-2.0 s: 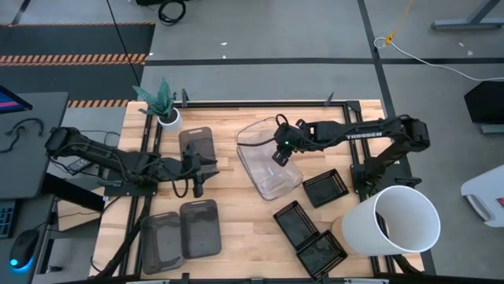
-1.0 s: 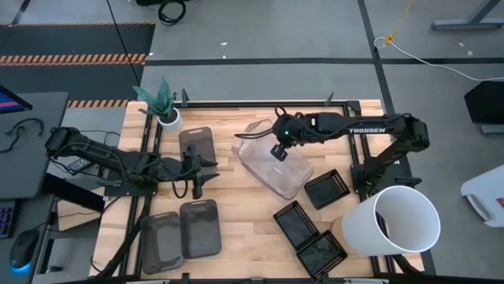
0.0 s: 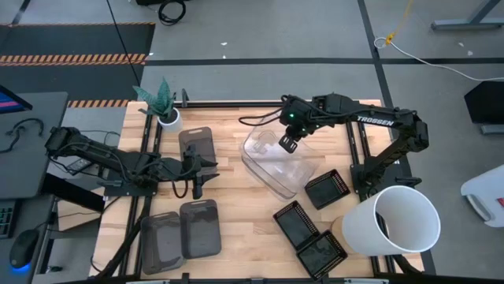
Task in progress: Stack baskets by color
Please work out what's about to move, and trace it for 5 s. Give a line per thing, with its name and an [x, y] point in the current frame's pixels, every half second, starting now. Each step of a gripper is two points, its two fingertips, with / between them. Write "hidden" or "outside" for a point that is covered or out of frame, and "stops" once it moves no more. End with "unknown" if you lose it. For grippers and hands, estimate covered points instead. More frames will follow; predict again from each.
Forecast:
clear plastic basket: [282, 158] [284, 162] [284, 163] [283, 163] [280, 163] [280, 163] [280, 163] [280, 163] [278, 159] [273, 150] [268, 140]
clear plastic basket: [276, 166] [277, 166] [279, 166] [280, 165] [280, 165] [280, 165] [280, 165] [280, 165] [278, 161] [273, 152] [268, 142]
robot's left gripper: [218, 165]/[219, 174] [218, 165]/[219, 174] [218, 165]/[219, 174] [217, 166]/[218, 175] [216, 166]/[218, 175] [212, 173]/[213, 182] stops
robot's right gripper: [286, 136]/[286, 136] [291, 141]/[291, 140] [291, 144]/[291, 144] [288, 147]/[288, 146] [286, 146]/[289, 142] [286, 151]/[288, 146] [275, 181]/[275, 175] [264, 172]/[265, 165] [258, 151]/[259, 145] [254, 115]/[256, 110] [256, 115]/[258, 109]

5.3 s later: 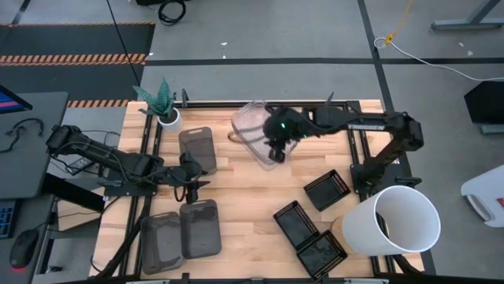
gray translucent basket: [200, 229] [200, 229] [200, 229] [200, 229] [200, 229] [199, 228] [196, 227] [202, 205] [198, 163] [193, 151] [190, 148]
robot's left gripper: [208, 174]/[210, 182] [200, 194]/[200, 204] [197, 195]/[198, 204] [198, 196]/[199, 205] [200, 199]/[201, 207] [201, 201]/[201, 207] [199, 202]/[199, 202] [205, 180]/[205, 180] [198, 142]/[198, 142] [188, 119]/[188, 119] [186, 123]/[186, 123]
robot's right gripper: [264, 143]/[265, 137] [268, 161]/[268, 154] [269, 149]/[270, 142] [270, 144]/[271, 137] [275, 139]/[277, 132] [272, 140]/[274, 132] stops

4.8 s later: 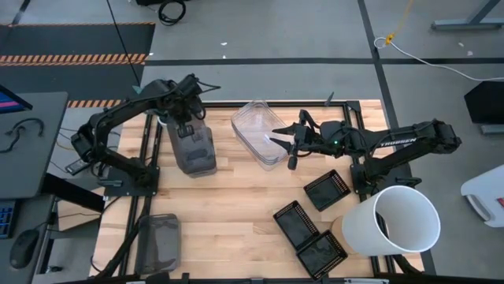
gray translucent basket: [198, 152] [195, 155] [194, 159] stops
gray translucent basket: [191, 144] [190, 152] [193, 157] [193, 157] [193, 156] [193, 156] [192, 161] stops
robot's left gripper: [187, 119]/[187, 119] [188, 129]/[188, 130] [192, 131]/[192, 135] [191, 125]/[192, 133] [193, 128]/[194, 133] [192, 131]/[193, 132] [193, 140]/[193, 140] [194, 144]/[194, 145] [191, 134]/[192, 143] [182, 153]/[183, 161] [175, 181]/[176, 189]
robot's right gripper: [270, 138]/[271, 131] [270, 138]/[271, 131] [270, 138]/[271, 131] [270, 138]/[271, 131] [270, 138]/[271, 131] [269, 138]/[271, 131] [269, 139]/[271, 131] [269, 139]/[271, 131] [269, 139]/[271, 131] [277, 132]/[279, 124] [278, 144]/[279, 136]

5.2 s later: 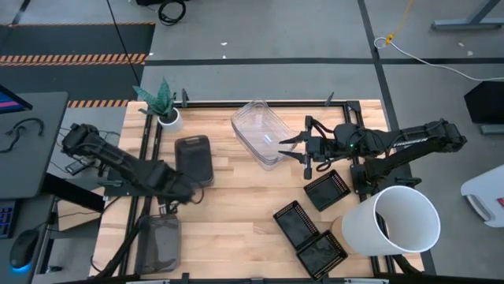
gray translucent basket: [159, 244] [159, 244] [159, 244] [160, 245] [161, 247] [167, 243] [176, 222] [182, 192] [185, 156] [185, 146] [188, 154]
robot's left gripper: [166, 191]/[168, 196] [158, 209]/[161, 216] [154, 211]/[156, 223] [162, 212]/[164, 221] [163, 218]/[163, 222] [164, 219]/[164, 219] [175, 209]/[175, 209] [181, 161]/[181, 161] [186, 130]/[186, 130] [181, 121]/[181, 121] [188, 133]/[188, 133]

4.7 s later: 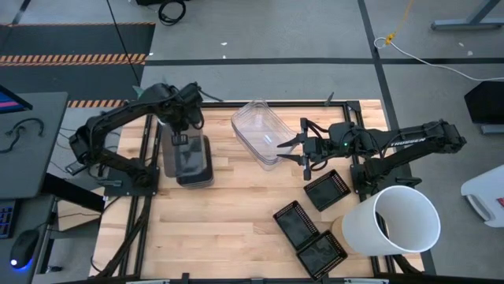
gray translucent basket: [184, 149] [190, 158] [191, 165] stops
robot's left gripper: [184, 128]/[184, 128] [190, 136]/[190, 136] [188, 145]/[188, 145] [188, 139]/[190, 149] [204, 141]/[206, 148] [221, 165]/[222, 171] [220, 175]/[220, 181] [213, 170]/[213, 176] stops
robot's right gripper: [276, 155]/[276, 147] [276, 155]/[276, 147] [276, 155]/[276, 147] [276, 156]/[276, 147] [276, 172]/[274, 164] [265, 180]/[263, 173] [262, 192]/[260, 185] [274, 216]/[270, 205] [302, 201]/[298, 190] [315, 186]/[313, 176] [323, 176]/[325, 166]

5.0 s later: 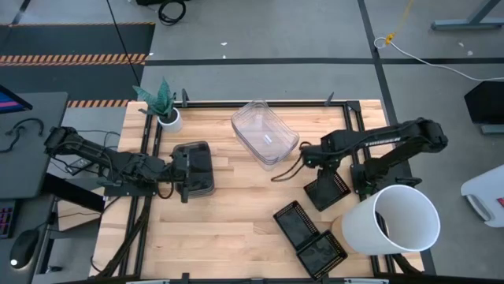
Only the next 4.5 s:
black mesh basket: [296, 225] [296, 225] [296, 225] [296, 225] [296, 225] [296, 225] [296, 225] [295, 225] [291, 222] [283, 213]
robot's left gripper: [212, 171]/[212, 177] [212, 173]/[211, 179] [203, 173]/[202, 179] [197, 172]/[196, 177] stops
robot's right gripper: [323, 176]/[325, 166] [325, 173]/[327, 163] [314, 186]/[314, 176] [299, 207]/[297, 196] [286, 216]/[282, 206] [283, 214]/[279, 204] [286, 211]/[282, 202] [287, 213]/[283, 205] [284, 207]/[284, 206] [283, 188]/[283, 188]

